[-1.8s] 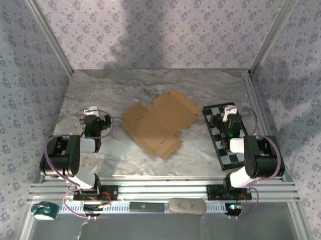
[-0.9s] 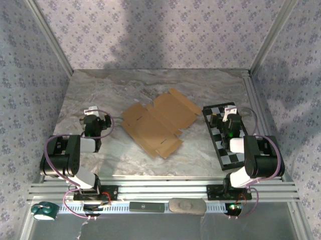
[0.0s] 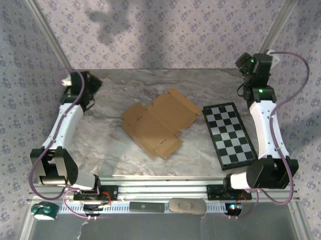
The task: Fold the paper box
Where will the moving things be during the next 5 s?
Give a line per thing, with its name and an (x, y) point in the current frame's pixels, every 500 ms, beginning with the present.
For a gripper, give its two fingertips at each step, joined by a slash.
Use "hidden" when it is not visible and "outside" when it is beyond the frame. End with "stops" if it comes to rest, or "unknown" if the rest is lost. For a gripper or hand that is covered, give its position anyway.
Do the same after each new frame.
brown cardboard box: (160, 123) (160, 123) (160, 123) (161, 112) (162, 101) (164, 93) (170, 100) (174, 109) (171, 119) (168, 119) (160, 115)
robot's left gripper: (86, 95)/(96, 82) (131, 142)/(140, 131) (136, 143)/(141, 137) (136, 112)/(136, 111) (134, 89)/(135, 89) (143, 72)/(143, 72) (152, 68)/(152, 68) (161, 89)/(161, 89) (161, 91)/(161, 91) (161, 93)/(161, 93) (150, 76)/(158, 84)
robot's right gripper: (245, 58)/(258, 70) (193, 76)/(206, 80) (189, 80)/(202, 84) (187, 79)/(201, 82) (180, 75)/(195, 76) (181, 74)/(197, 64) (182, 71)/(197, 57) (185, 87)/(200, 76) (181, 90)/(195, 74) (175, 94)/(181, 82) (178, 92)/(178, 92)

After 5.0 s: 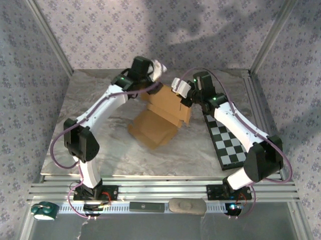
brown cardboard box: (160, 115) (164, 114) (164, 116) (164, 119) (165, 119) (165, 119) (167, 117) (170, 117) (171, 122) stops
robot's left gripper: (150, 76)/(159, 84) (118, 89)/(128, 88) (130, 87)/(136, 87) (134, 85)/(139, 87) (141, 91)/(145, 93) (145, 96)/(147, 97) (146, 100)/(147, 100) (143, 106)/(143, 106) (147, 112)/(148, 112) (146, 110)/(146, 110) (145, 110)/(145, 110)
robot's right gripper: (178, 92)/(178, 92) (179, 92)/(179, 92) (178, 95)/(178, 95) (180, 96)/(180, 95) (180, 95)/(180, 94) (180, 94)/(180, 94) (178, 98)/(182, 92) (175, 97)/(178, 87) (167, 102)/(168, 92) (169, 101)/(169, 90) (163, 101)/(163, 100)

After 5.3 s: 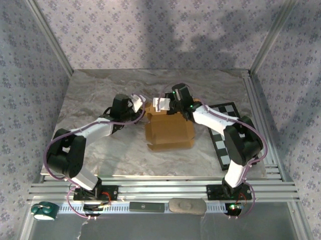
robot's left gripper: (141, 108)/(144, 111) (129, 103)/(136, 104) (140, 121)/(145, 120) (146, 114)/(151, 114) (149, 113)/(154, 113) (153, 115)/(155, 116) (155, 116)/(158, 116) (151, 119)/(156, 119) (139, 101)/(146, 98) (148, 102)/(154, 97) (153, 99)/(156, 96)
robot's right gripper: (162, 102)/(162, 101) (162, 100)/(162, 99) (164, 97)/(165, 96) stops

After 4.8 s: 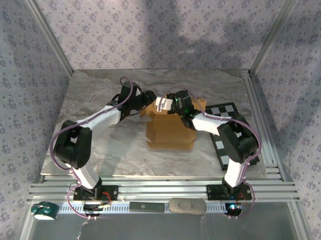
robot's left gripper: (151, 101)/(155, 97) (154, 98)/(155, 97) (154, 99)/(154, 99) (153, 100)/(153, 99) (152, 100)/(152, 100) (151, 99)/(151, 99) (152, 100)/(152, 100) (152, 100)/(152, 100) (142, 101)/(148, 97) (130, 107)/(131, 106) (135, 112)/(137, 111)
robot's right gripper: (165, 98)/(166, 97) (166, 98)/(166, 97) (164, 102)/(166, 97) (165, 104)/(171, 97) (167, 100)/(171, 104) (168, 99)/(169, 105) (169, 100)/(170, 107) (164, 97)/(164, 101) (164, 100)/(164, 100) (166, 101)/(166, 101) (167, 100)/(167, 100)

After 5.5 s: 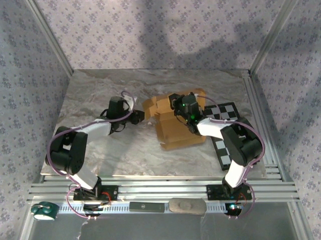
robot's left gripper: (141, 113)/(144, 114) (138, 112)/(141, 113) (138, 111)/(140, 111) (147, 110)/(149, 111) (149, 112)/(151, 113) (151, 113)/(155, 115) (154, 112)/(157, 115) (156, 110)/(159, 113) (154, 109)/(161, 114) stops

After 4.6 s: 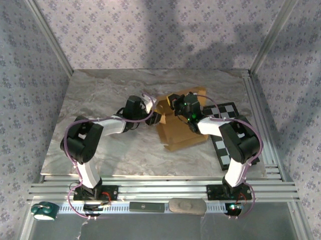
brown cardboard box: (182, 119) (180, 119) (180, 119) (180, 118) (180, 118) (180, 118) (180, 118) (179, 118) (178, 119) (174, 119) (174, 119)
robot's left gripper: (156, 112)/(161, 115) (156, 111)/(163, 115) (155, 111)/(162, 114) (156, 109)/(160, 111) (156, 109)/(161, 111) (156, 110)/(158, 111) (158, 108)/(159, 109) (155, 106)/(156, 106) (153, 107)/(153, 107) (151, 106)/(158, 107) (150, 109)/(158, 110)
robot's right gripper: (168, 97)/(168, 97) (168, 97)/(168, 97) (167, 98)/(167, 98) (168, 98)/(168, 98) (168, 98)/(168, 98) (169, 98)/(169, 98) (169, 97)/(169, 98) (168, 99)/(168, 99) (166, 101)/(166, 101) (164, 102)/(164, 102) (163, 102)/(163, 102)

